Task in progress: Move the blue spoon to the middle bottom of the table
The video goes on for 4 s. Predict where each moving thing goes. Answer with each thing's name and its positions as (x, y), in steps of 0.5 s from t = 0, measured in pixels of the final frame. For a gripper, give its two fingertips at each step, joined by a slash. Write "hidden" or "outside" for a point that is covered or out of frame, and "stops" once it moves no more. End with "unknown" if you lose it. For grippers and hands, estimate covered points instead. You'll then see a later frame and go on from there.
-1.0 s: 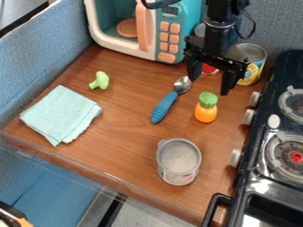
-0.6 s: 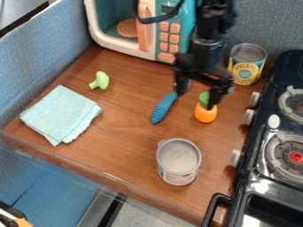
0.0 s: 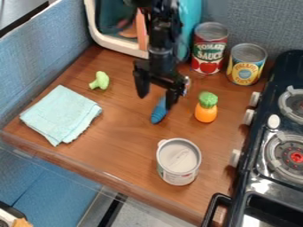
blue-handled spoon: (171, 100) (171, 100) (170, 98) (150, 97) (118, 125) (116, 129) stops
black robot gripper: (142, 98)/(169, 109) (152, 104)/(171, 113) (156, 104)/(169, 110) (134, 104)/(147, 111) (101, 134)/(114, 141) (98, 134)/(112, 142) (98, 124)/(118, 134) (98, 113)/(123, 126) (98, 107)/(126, 121)

